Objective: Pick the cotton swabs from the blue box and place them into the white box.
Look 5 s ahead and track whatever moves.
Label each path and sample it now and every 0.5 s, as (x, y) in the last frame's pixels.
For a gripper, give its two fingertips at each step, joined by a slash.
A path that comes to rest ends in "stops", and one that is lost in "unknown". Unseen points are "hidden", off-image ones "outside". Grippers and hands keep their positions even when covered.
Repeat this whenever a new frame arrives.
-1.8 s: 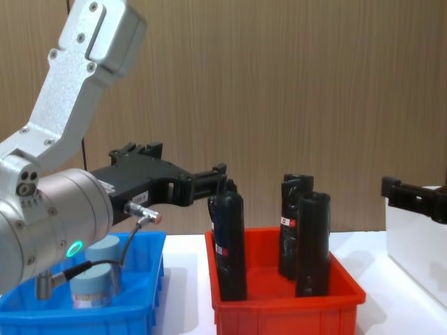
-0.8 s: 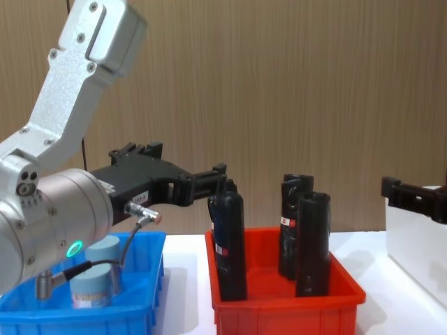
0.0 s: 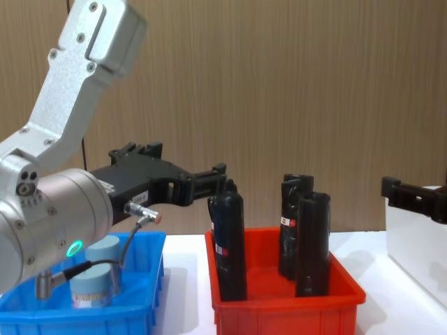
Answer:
cotton swab jar with blue lid: (92, 292) (92, 292) (92, 292) (92, 292) (92, 292) (92, 292) (92, 292) (92, 292) (96, 285) (104, 269) (128, 213)
left gripper: (223, 177)/(157, 153) (199, 189)/(135, 167) (156, 211)/(92, 194) (130, 235)/(69, 223) (121, 249)/(63, 240) (116, 261)/(60, 253) (115, 268)/(61, 261) (117, 271)/(66, 265) (119, 266)/(77, 260) (124, 249)/(89, 243) (148, 190)/(113, 181)

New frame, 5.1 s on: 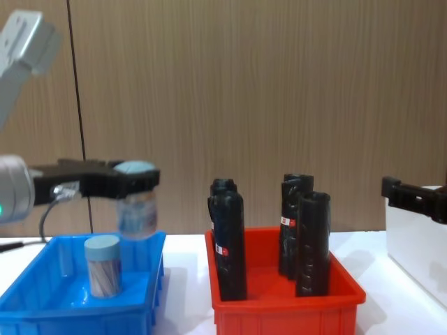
cotton swab jar with blue lid: (136, 200) (195, 153) (265, 135) (283, 137) (293, 138) stops
left gripper: (156, 177)/(122, 169) (214, 127)/(182, 118) (284, 104)/(255, 98) (303, 105)/(279, 100) (315, 105)/(293, 102) stops
right gripper: (386, 188)/(446, 172) (386, 188)/(446, 172) (386, 188)/(446, 172) (386, 188)/(446, 172) (386, 188)/(446, 172) (380, 187)/(442, 171) (358, 185)/(418, 167) (341, 180)/(398, 162) (324, 175)/(378, 157) (309, 171)/(361, 154) (299, 167)/(349, 153)

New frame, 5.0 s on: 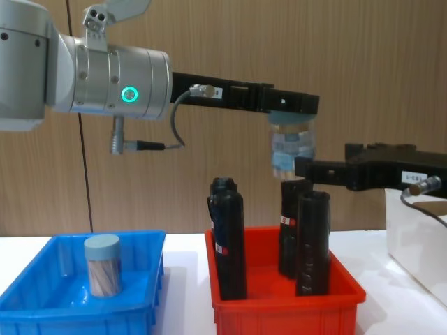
cotton swab jar with blue lid: (293, 138) (293, 138) (293, 138) (298, 134) (301, 134) (304, 148) (329, 159) (370, 169) (432, 167) hidden hidden
left gripper: (316, 105)/(293, 101) (316, 105)/(293, 101) (316, 105)/(293, 101) (318, 105)/(287, 100) (319, 105)/(280, 100) (321, 105)/(272, 99) stops
right gripper: (299, 167)/(349, 153) (286, 167)/(335, 152) (278, 167)/(327, 153) (279, 160)/(318, 148) (280, 153)/(310, 144) (280, 150)/(312, 142) (306, 156)/(338, 147) (347, 166)/(381, 158) (412, 165)/(446, 158) outside outside

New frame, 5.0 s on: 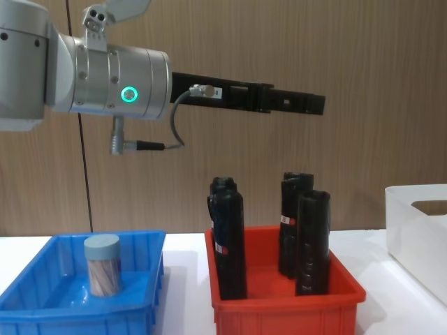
left gripper: (321, 105)/(269, 98) (321, 105)/(269, 98) (321, 105)/(268, 99) (315, 114)/(262, 105) (291, 142)/(239, 128) (266, 161)/(211, 141) (242, 173)/(182, 149) (225, 177)/(160, 152) stops
right gripper: outside outside outside outside outside (431, 188)/(446, 175) (406, 190)/(446, 175) (387, 189)/(446, 174) (386, 192)/(446, 178) (384, 194)/(446, 181) (372, 202)/(430, 190)

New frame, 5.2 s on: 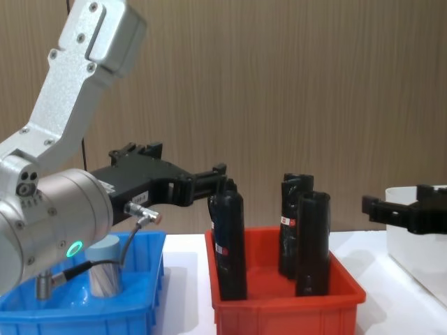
black garbage bag roll: (313, 245) (313, 245) (313, 245) (313, 245) (313, 245) (313, 245) (312, 244) (315, 219) (323, 178) (370, 132) (426, 132)
right gripper: (366, 205)/(421, 193) (343, 204)/(393, 195) (316, 202)/(368, 194) (304, 204)/(352, 195) (300, 206)/(344, 197) (296, 205)/(334, 197) (295, 204)/(321, 197) (301, 176)/(323, 170) (312, 131)/(331, 125) (360, 82)/(381, 77) outside

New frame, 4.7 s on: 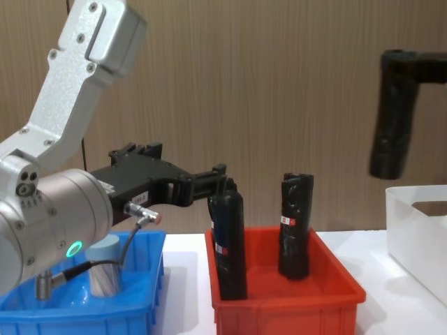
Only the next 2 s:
black garbage bag roll: (395, 114) (446, 143) hidden hidden hidden

